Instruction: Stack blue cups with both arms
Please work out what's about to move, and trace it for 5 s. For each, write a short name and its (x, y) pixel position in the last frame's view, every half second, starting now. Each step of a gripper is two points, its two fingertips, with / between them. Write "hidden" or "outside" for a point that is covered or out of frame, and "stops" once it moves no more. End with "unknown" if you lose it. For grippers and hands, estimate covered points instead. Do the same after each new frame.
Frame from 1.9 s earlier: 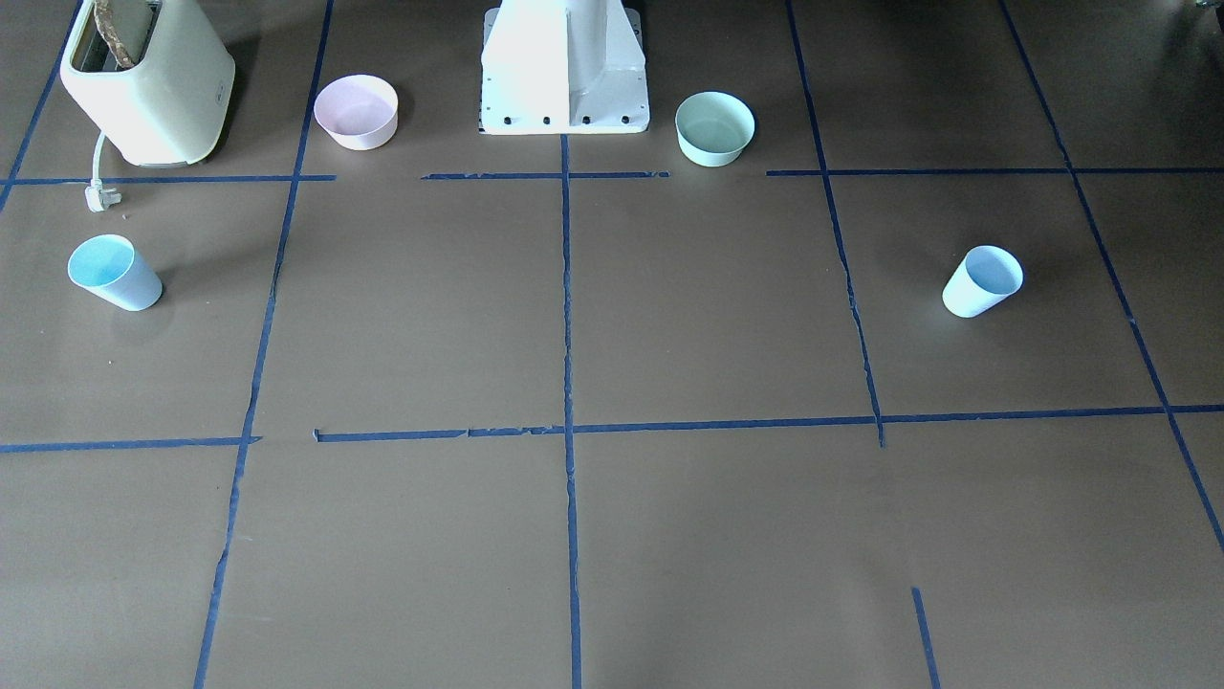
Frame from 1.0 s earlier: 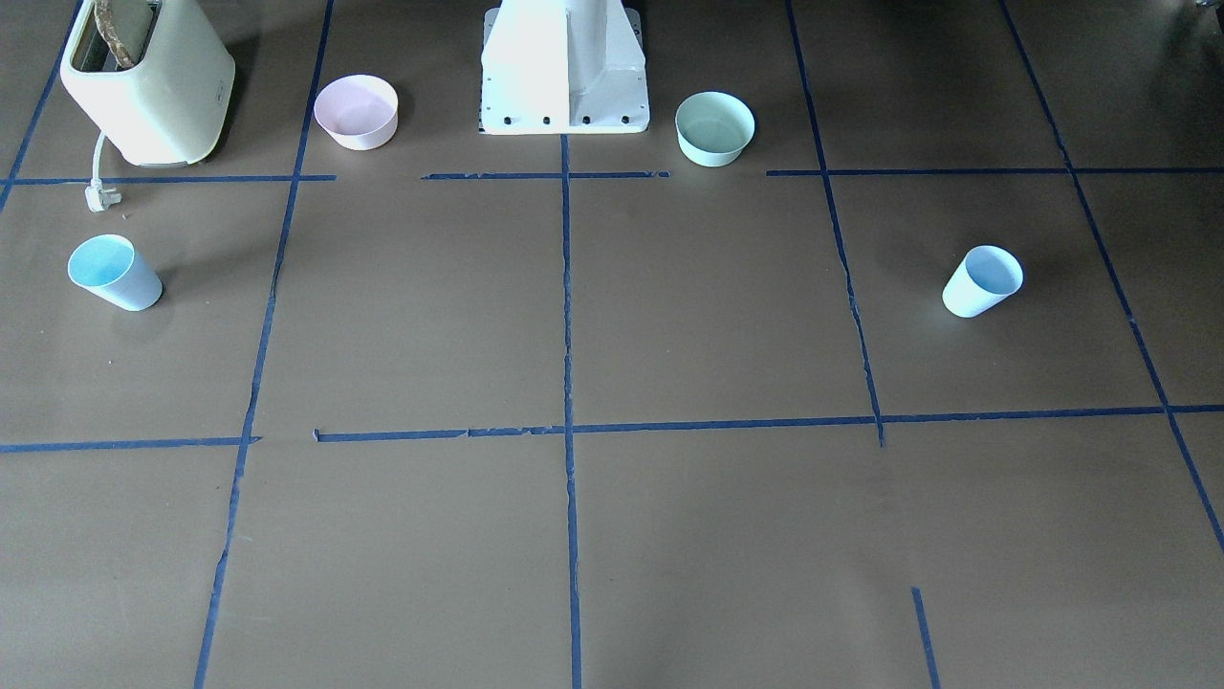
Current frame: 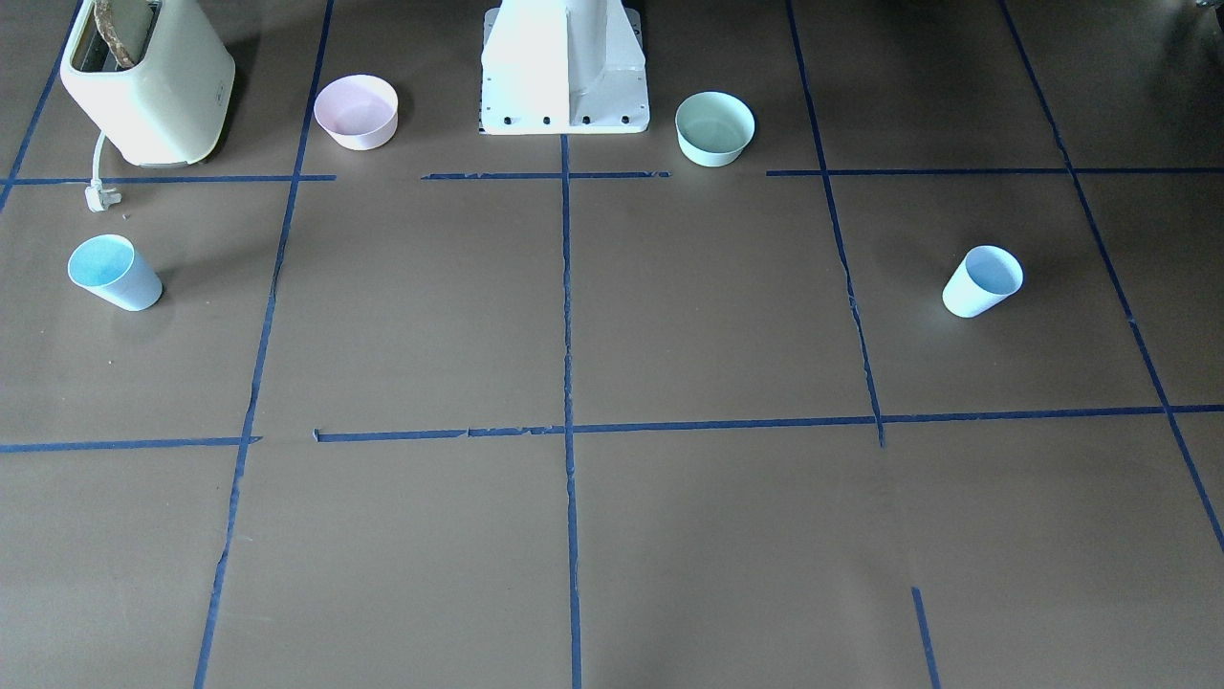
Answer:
pale blue cup: (983, 279) (983, 279) (983, 279) (983, 279) (983, 279) (981, 279) (979, 279) (970, 278) (841, 266) (668, 267) (576, 274)
robot's left gripper: outside outside outside (1204, 257)/(1138, 248) (1094, 267)/(1034, 268) (1053, 268)/(996, 269) (1031, 274)/(991, 275) (998, 277)/(996, 277) (849, 262)/(847, 262) (659, 255)/(657, 255) (596, 269)/(594, 269)

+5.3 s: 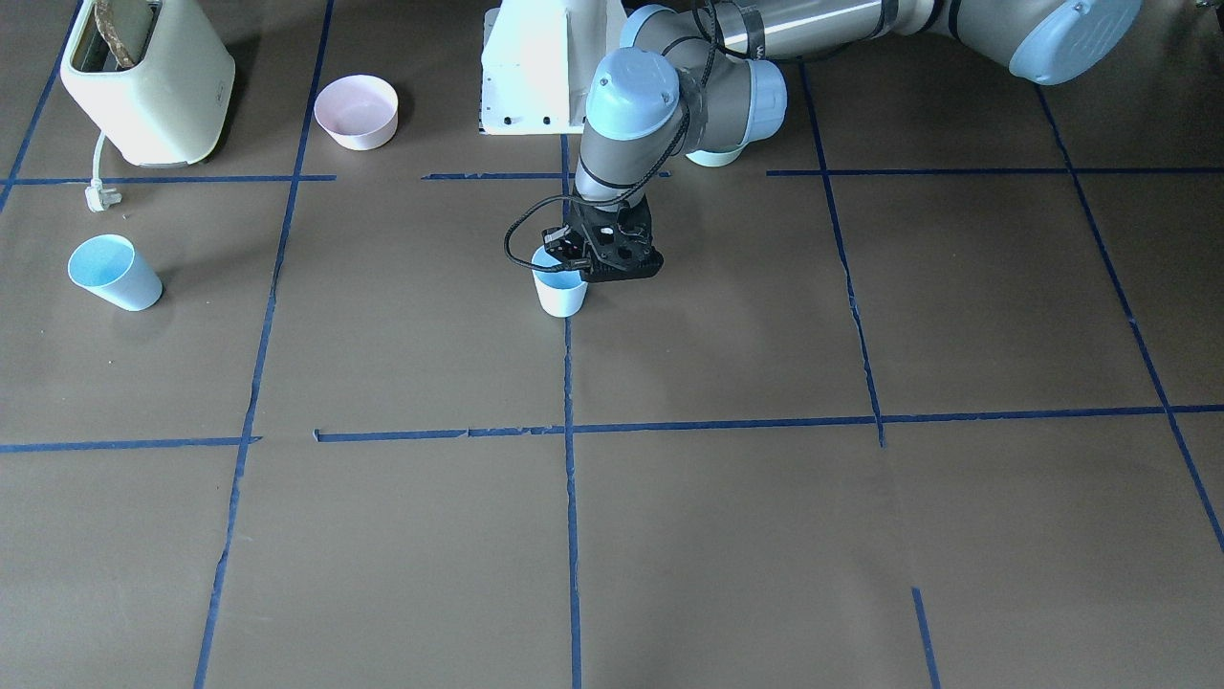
blue cup: (115, 272) (115, 272) (115, 272) (115, 272) (115, 272) (115, 272) (135, 279) (180, 295) (290, 282) (418, 262) (543, 241)
robot's left gripper: (590, 273)/(588, 273) (593, 270)/(578, 271) (635, 244)/(576, 246) (657, 240)/(593, 242) (658, 240)/(593, 242) (657, 240)/(593, 241) (656, 238)/(592, 239) (689, 224)/(625, 221) (724, 228)/(662, 223) (743, 233)/(682, 226) (744, 232)/(682, 226)
robot's right gripper: outside outside outside (83, 268)/(20, 283) (108, 264)/(48, 277) (111, 273)/(68, 281) (99, 276)/(96, 277) (144, 295)/(142, 295) (304, 302)/(301, 302) (469, 258)/(467, 258) (519, 240)/(517, 239)

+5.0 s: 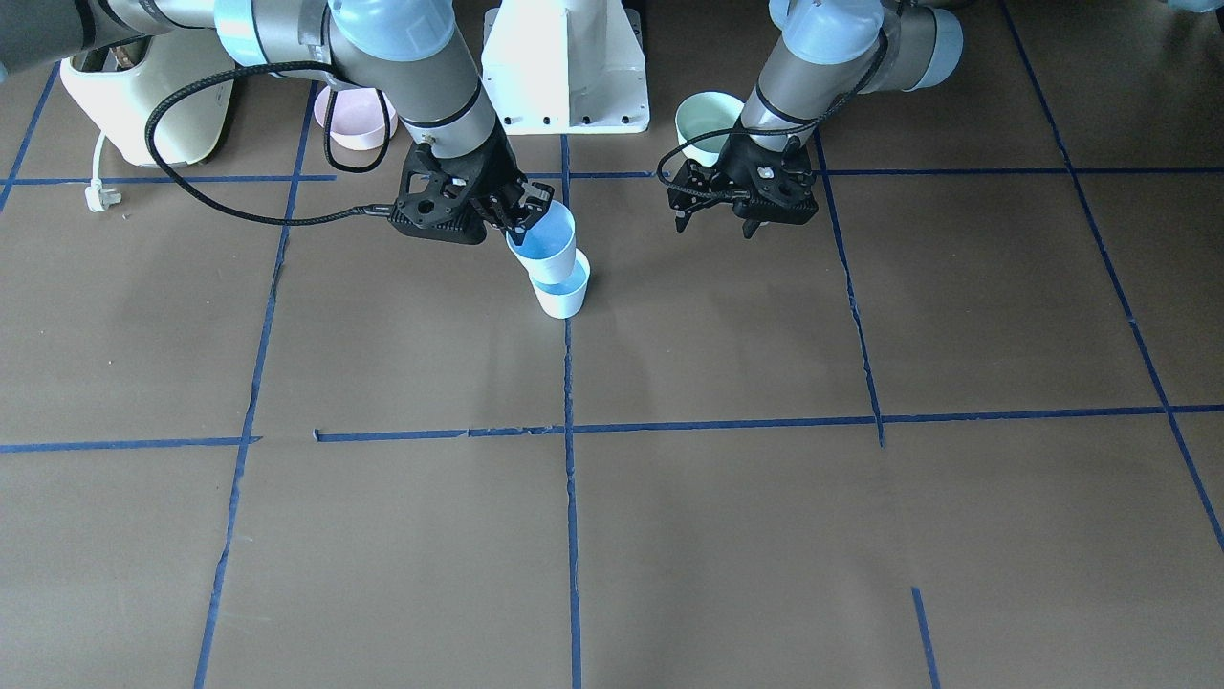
blue cup: (543, 241) (548, 243) (552, 244) (555, 251) (557, 262) (558, 274) stops
robot's left gripper: (744, 232)/(682, 226) (744, 232)/(683, 226) (743, 232)/(682, 225) (743, 232)/(682, 225) (780, 242)/(718, 231) (983, 262)/(915, 241) outside/(1169, 224) outside outside stops
robot's right gripper: (519, 240)/(516, 239) (525, 245)/(522, 244) (529, 242)/(526, 241) (535, 245)/(520, 242) (509, 255)/(447, 248) (327, 283)/(251, 286) (80, 288)/outside outside outside outside outside

